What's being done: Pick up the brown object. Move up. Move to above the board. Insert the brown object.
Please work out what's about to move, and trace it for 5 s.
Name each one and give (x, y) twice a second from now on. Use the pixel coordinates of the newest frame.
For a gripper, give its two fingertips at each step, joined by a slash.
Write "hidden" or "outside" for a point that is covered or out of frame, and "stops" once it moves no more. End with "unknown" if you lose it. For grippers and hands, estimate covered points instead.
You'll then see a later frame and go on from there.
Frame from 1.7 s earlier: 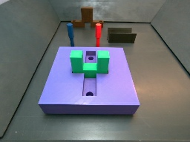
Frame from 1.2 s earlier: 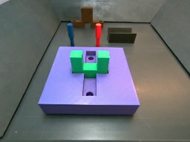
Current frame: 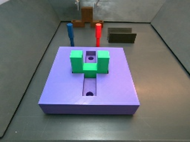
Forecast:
brown T-shaped block with two holes: (87, 18) (87, 18) (86, 18) (86, 18) (86, 15) (85, 12) (85, 9) hidden hidden hidden hidden
gripper: (94, 10)/(79, 9) (94, 14)/(79, 12) (94, 15)/(79, 14) (89, 14)/(82, 13) (89, 15)/(82, 14) (89, 14)/(82, 14) (88, 5)/(81, 5) outside outside outside outside

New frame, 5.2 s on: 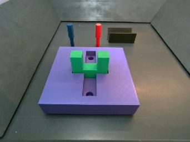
brown T-shaped block with two holes: hidden hidden (94, 1) (93, 9) (93, 15) (98, 20) (103, 29) (96, 37) (91, 44) (90, 51) (90, 58)
gripper: outside outside outside outside outside outside (107, 16)/(103, 12) (95, 22)/(96, 16) (92, 31)/(94, 23) (90, 38)/(91, 31) (90, 47)/(91, 39)

